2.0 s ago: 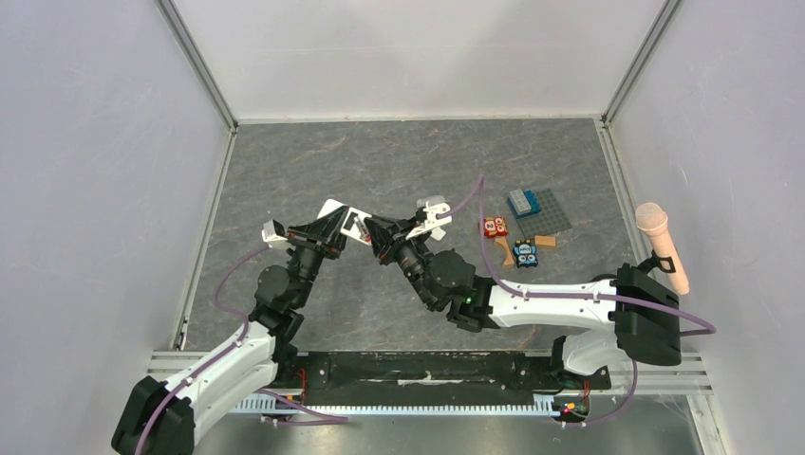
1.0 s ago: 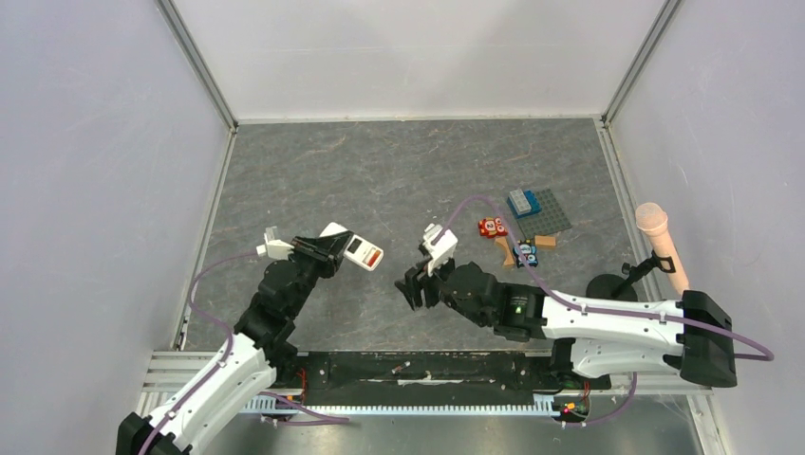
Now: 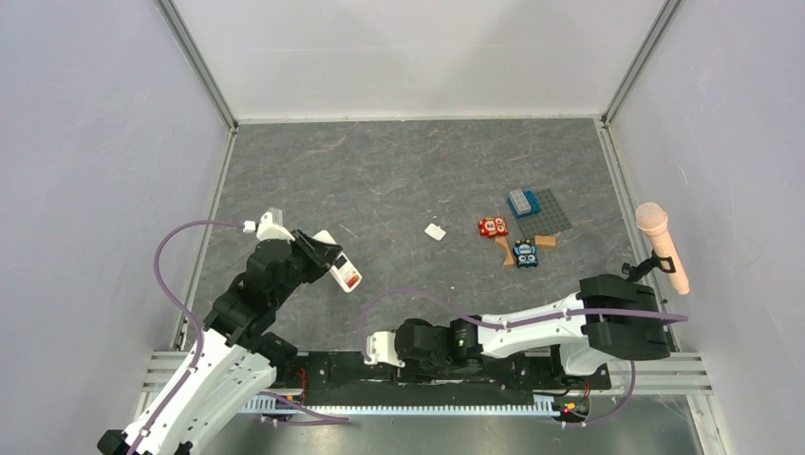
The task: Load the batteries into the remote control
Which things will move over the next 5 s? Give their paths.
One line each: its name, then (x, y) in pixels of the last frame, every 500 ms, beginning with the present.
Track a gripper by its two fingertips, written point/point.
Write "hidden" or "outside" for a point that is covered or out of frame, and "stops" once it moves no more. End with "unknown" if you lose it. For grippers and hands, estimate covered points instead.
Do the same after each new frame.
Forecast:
white remote control: (337, 261) (342, 266) (348, 269) (357, 272) (387, 285) (409, 293) (419, 293) (419, 293) (419, 293) (415, 293) (406, 293)
red-orange battery: (352, 280) (355, 289) (358, 293) (365, 295) (382, 309) hidden hidden (418, 317) (418, 317) (416, 316) (409, 316)
robot's left gripper: (335, 249)/(338, 247) (342, 254)/(346, 253) (347, 258)/(351, 257) (357, 259)/(360, 258) (395, 278)/(397, 278) (422, 287)/(423, 287) (429, 284)/(430, 284) (429, 283)/(431, 282) (429, 283)/(431, 282) (425, 286)/(427, 284) (412, 285)/(414, 284)
robot's right gripper: (412, 374)/(411, 351) (404, 370)/(402, 355) (401, 368)/(401, 365) (400, 356)/(400, 354) (413, 329)/(413, 326) (419, 317)/(420, 314) (422, 316)/(423, 312) (416, 284)/(419, 280) (422, 287)/(426, 283) (436, 293)/(446, 283) (476, 323)/(494, 312)

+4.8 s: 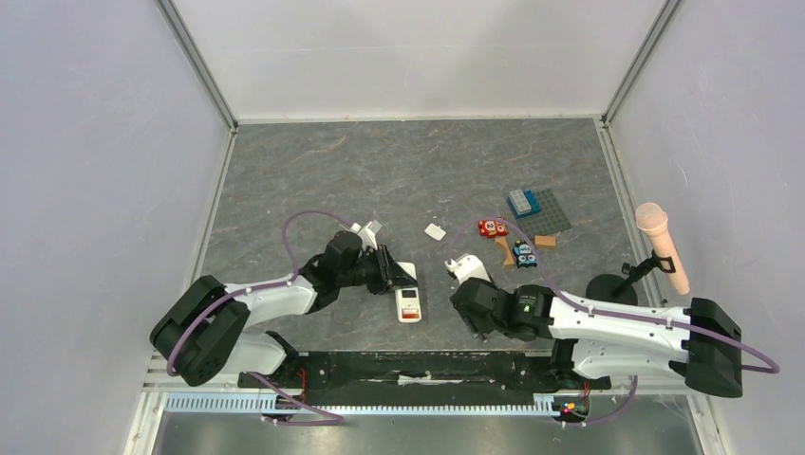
white remote control: (406, 293) (404, 294) (404, 295) (403, 297) (401, 298) (399, 293) (389, 271) (379, 258) (374, 253) stops
small battery: (478, 337) (478, 339) (475, 339) (474, 339) hidden (456, 321) (418, 264) (400, 264) (391, 265) stops
red-orange battery: (410, 315) (408, 317) (407, 318) (406, 320) (405, 322) (405, 316) (401, 292) (395, 276) (391, 271) stops
robot's left gripper: (413, 284)/(416, 283) (411, 286)/(413, 285) (410, 286)/(413, 285) (409, 288)/(412, 287) (409, 289)/(411, 288) (406, 283)/(408, 281) (393, 257)/(393, 255) (384, 242)/(383, 240) (379, 237)/(378, 235) stops
robot's right gripper: (469, 319)/(486, 308) (475, 328)/(492, 317) (470, 331)/(484, 321) (462, 335)/(475, 325) (469, 334)/(472, 332) (445, 309)/(448, 308) (418, 249)/(420, 249) (395, 254)/(397, 252) (391, 248)/(394, 247) (389, 252)/(392, 251) (389, 255)/(393, 254)

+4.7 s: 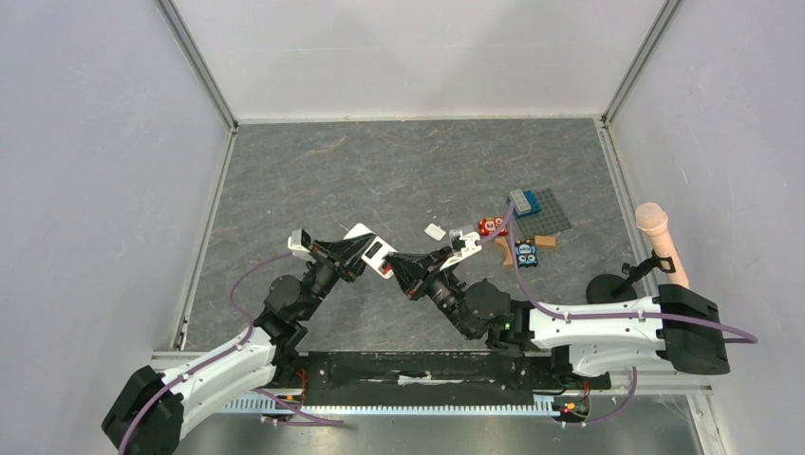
white remote control: (370, 251) (369, 252) (369, 253) (369, 257) (369, 262) (369, 264) (369, 264) (370, 264) (372, 264) (375, 272) (376, 279)
small battery: (387, 264) (386, 265) (385, 266) hidden hidden hidden hidden hidden hidden (387, 289) (386, 301)
red-orange battery: (387, 269) (387, 270) (387, 270) hidden hidden hidden hidden hidden hidden (390, 293) (389, 305)
robot's left gripper: (375, 236)/(373, 233) (374, 237)/(372, 234) (373, 238)/(371, 236) (371, 241)/(369, 238) (376, 247)/(374, 245) (377, 249)/(376, 246) (378, 250)/(377, 247) (378, 248)/(377, 245) (376, 247)/(375, 244) (380, 257)/(378, 255) (382, 264)/(380, 262)
robot's right gripper: (387, 255)/(390, 254) (388, 255)/(395, 253) (387, 255)/(399, 252) (393, 252)/(405, 248) (364, 273)/(393, 250) (363, 283)/(393, 254) (368, 281)/(393, 257) (368, 279)/(394, 257) (367, 274)/(400, 252) (386, 272)/(412, 259) (387, 293)/(401, 287)

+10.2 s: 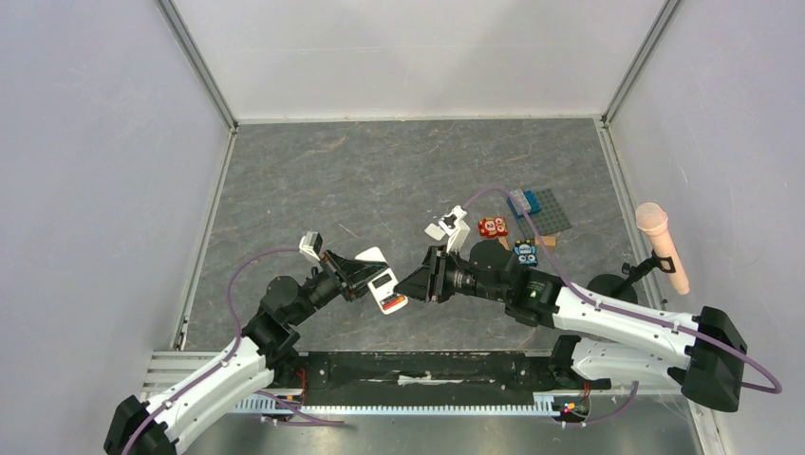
small battery: (392, 299) (392, 298) (391, 298) (391, 298) (390, 299) (389, 297) (389, 300) (394, 302) (402, 302) (408, 300) (395, 282)
red-orange battery: (395, 304) (394, 303) (394, 303) (394, 302) (393, 303) (392, 301) (392, 303) (397, 305) (405, 306) (410, 303) (398, 285)
robot's left gripper: (387, 265)/(386, 263) (386, 264)/(386, 262) (386, 264)/(385, 262) (386, 263)/(385, 261) (386, 264)/(385, 261) (386, 263)/(386, 261) (386, 262)/(383, 255) (388, 268)/(391, 266) (396, 282)/(400, 282) (401, 281)/(401, 281) (387, 266)/(388, 265)
robot's right gripper: (396, 287)/(402, 285) (394, 288)/(404, 285) (393, 291)/(402, 288) (396, 291)/(398, 290) (391, 292)/(403, 289) (385, 292)/(392, 293) (384, 294)/(386, 294) (391, 295)/(393, 295) (401, 300)/(402, 299) (405, 299)/(406, 298) (403, 270)/(412, 267)

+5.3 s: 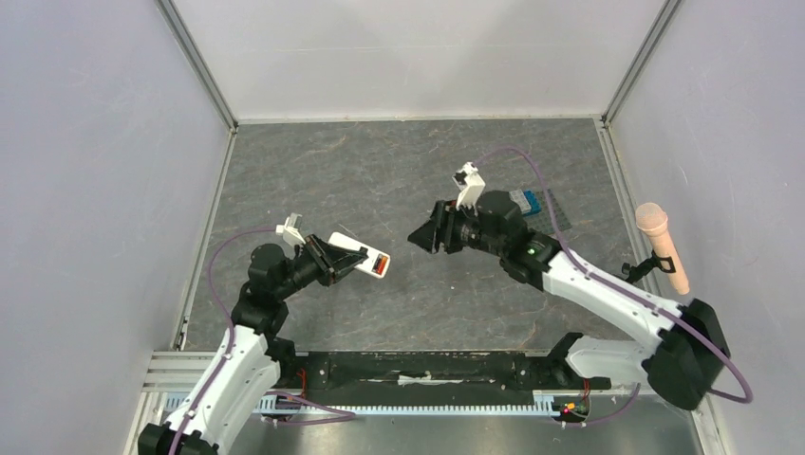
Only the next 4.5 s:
white remote control: (360, 255) (359, 251) (360, 250) (360, 250) (358, 245) (355, 237) stops
white battery cover: hidden hidden hidden (434, 234) (406, 238) (381, 238) (374, 236) (372, 235) (376, 235) (381, 236)
small battery: (377, 264) (377, 257) (377, 256) (377, 256) (377, 248) (377, 241) hidden hidden hidden (371, 239)
red-orange battery: (382, 265) (382, 260) (382, 259) (382, 258) (382, 250) (381, 244) hidden hidden hidden hidden
robot's left gripper: (364, 257)/(365, 254) (364, 252)/(365, 249) (364, 252)/(365, 249) (364, 252)/(365, 249) (364, 245)/(364, 242) (362, 236)/(361, 233) stops
robot's right gripper: (410, 236)/(426, 233) (425, 241)/(439, 233) (432, 233)/(437, 230) (429, 235)/(429, 235) (408, 232)/(408, 232) (382, 234)/(382, 234) (373, 236)/(373, 236) (374, 229)/(373, 229) (380, 233)/(380, 233) (388, 232)/(388, 232)

